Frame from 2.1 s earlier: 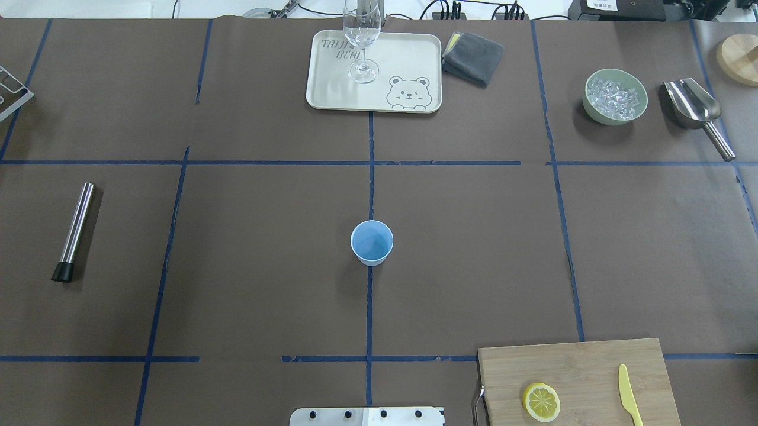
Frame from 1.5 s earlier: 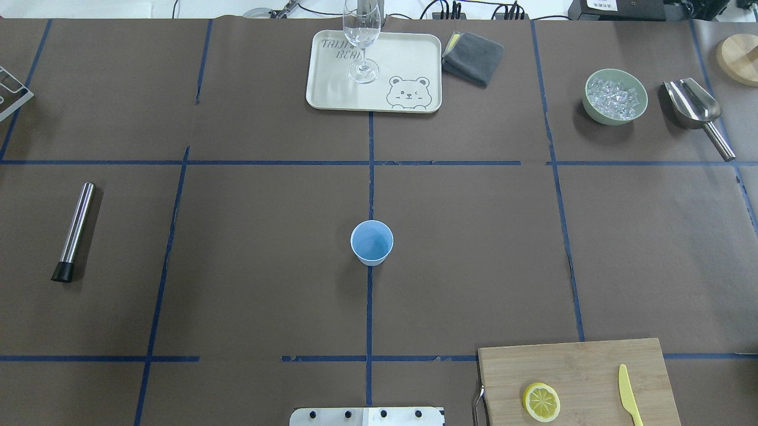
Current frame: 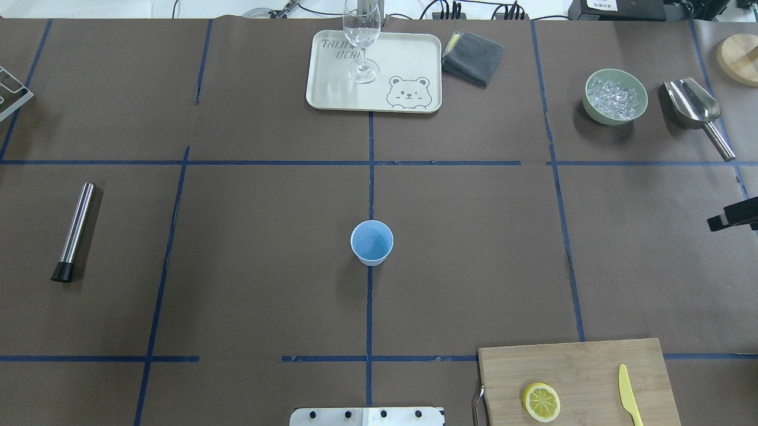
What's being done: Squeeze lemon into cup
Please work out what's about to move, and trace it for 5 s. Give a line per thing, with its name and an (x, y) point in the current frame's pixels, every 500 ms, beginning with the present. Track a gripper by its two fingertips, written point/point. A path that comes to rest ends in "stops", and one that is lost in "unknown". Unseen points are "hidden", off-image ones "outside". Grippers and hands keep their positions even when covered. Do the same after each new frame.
robot's right gripper: (712, 226)/(751, 225) (615, 268)/(661, 272) (544, 339)/(591, 342) (527, 377)/(575, 376) (521, 395)/(569, 394) (522, 399)/(570, 398) (522, 403)/(569, 402) (518, 405)/(563, 404) (521, 400)/(559, 399) (522, 396)/(560, 396) (524, 393)/(556, 392)

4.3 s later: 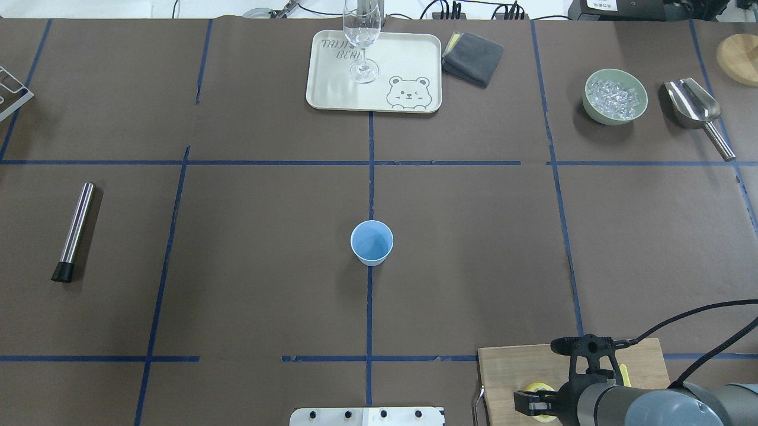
lemon slice: (541, 402) (541, 401) (540, 400) (540, 399) (529, 384) (514, 367) (434, 301) (387, 252) (375, 241) stops
robot's right gripper: (521, 398)/(560, 397) (523, 395)/(558, 394) (525, 391)/(554, 391) (527, 390)/(553, 389) (529, 382)/(555, 383) (494, 355)/(521, 357) (421, 288)/(447, 294) (375, 238)/(400, 247) (360, 222)/(386, 233) (358, 221)/(388, 233) (361, 218)/(398, 233)

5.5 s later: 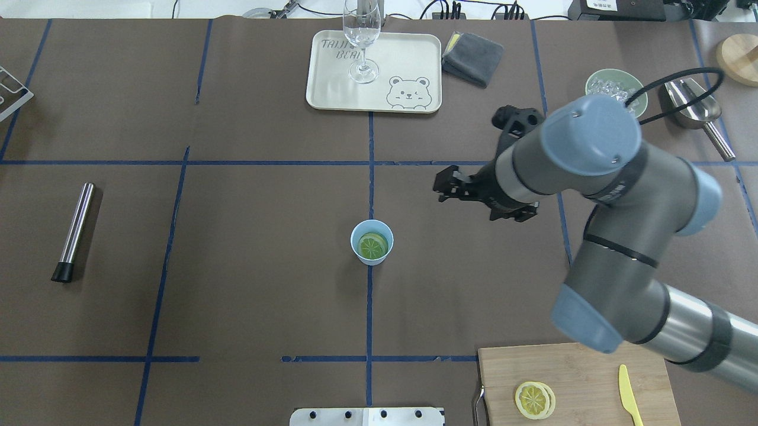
steel muddler with black tip: (75, 232) (75, 232) (75, 232) (75, 232) (75, 232) (75, 232) (72, 232) (78, 227) (122, 202) (192, 182) (292, 170)
robot's left gripper: outside (22, 174)/(62, 178) (48, 190)/(86, 194) (57, 195)/(93, 200) (66, 201)/(100, 205) (71, 205)/(96, 208) (74, 206)/(94, 209) (83, 202)/(95, 204) (114, 171)/(127, 174) (215, 144)/(227, 151) (302, 131)/(314, 141)
robot's right gripper: (442, 199)/(488, 215) (538, 199)/(586, 209) (552, 201)/(601, 210) (554, 203)/(602, 212) (553, 203)/(602, 212) (552, 203)/(601, 212) (553, 203)/(602, 212) (553, 204)/(602, 213) (555, 200)/(604, 210) (566, 192)/(614, 204) (583, 184)/(632, 196)

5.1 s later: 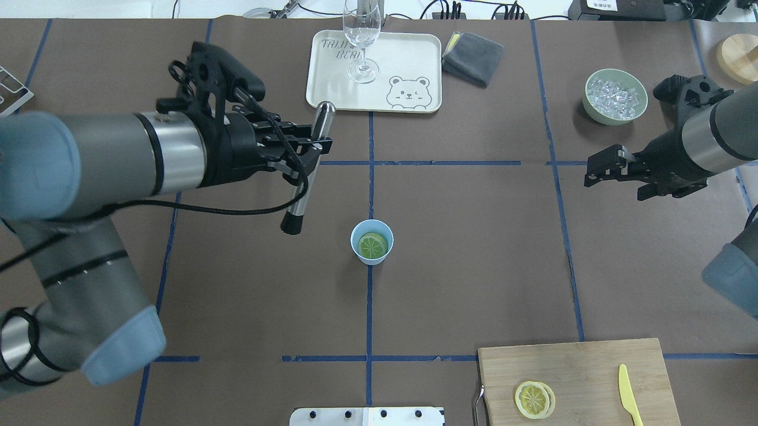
steel muddler with black tip: (308, 168) (335, 179) (362, 190) (376, 201) (379, 211) (382, 216) (387, 211) (376, 197) (337, 177) (298, 157) (225, 157)
robot's left gripper: (316, 134)/(329, 144) (364, 157)/(378, 165) (368, 164)/(383, 172) (374, 180)/(388, 187) (377, 194)/(391, 202) (379, 201)/(392, 208) (384, 194)/(398, 203) (396, 165)/(412, 175) (381, 129)/(397, 139) (329, 101)/(344, 111) (241, 119)/(255, 123)

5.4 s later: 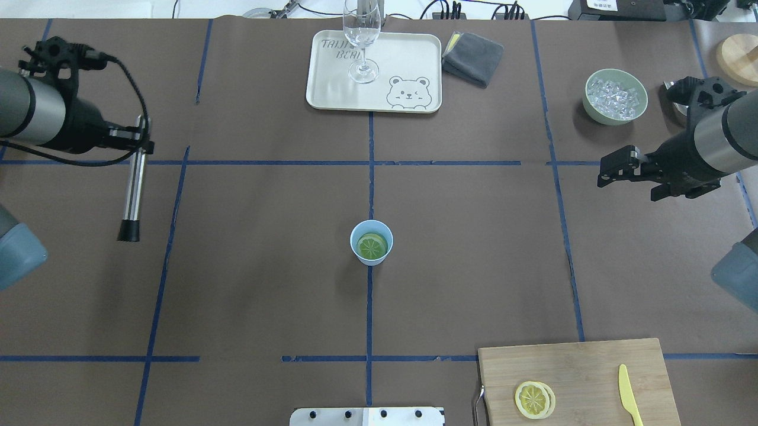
steel muddler with black tip: (135, 180) (86, 219) (76, 228) (73, 230) stops
robot's left gripper: (143, 146)/(157, 147) (86, 191)/(101, 192) (79, 201)/(93, 203) (78, 203)/(92, 205) (78, 206)/(92, 208) (76, 208)/(90, 210) (76, 208)/(90, 210) (75, 208)/(91, 210) (61, 204)/(103, 209) (33, 169)/(81, 177) outside
robot's right gripper: (600, 184)/(650, 196) (601, 185)/(651, 198) (602, 185)/(651, 198) (601, 185)/(651, 198) (601, 185)/(651, 198) (601, 185)/(651, 198) (601, 185)/(651, 198) (601, 185)/(651, 198) (602, 185)/(652, 198) (634, 179)/(685, 189) (736, 161)/outside

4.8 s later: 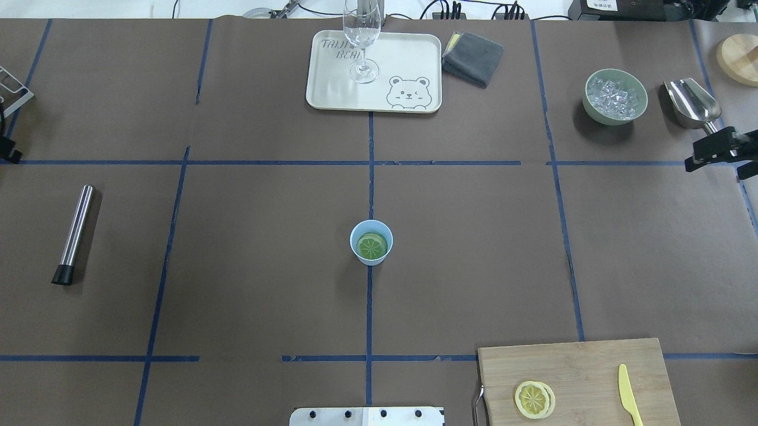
robot's left gripper: outside/(13, 159) outside outside outside outside outside outside outside outside stops
robot's right gripper: (691, 168)/(740, 174) outside outside outside outside outside stops

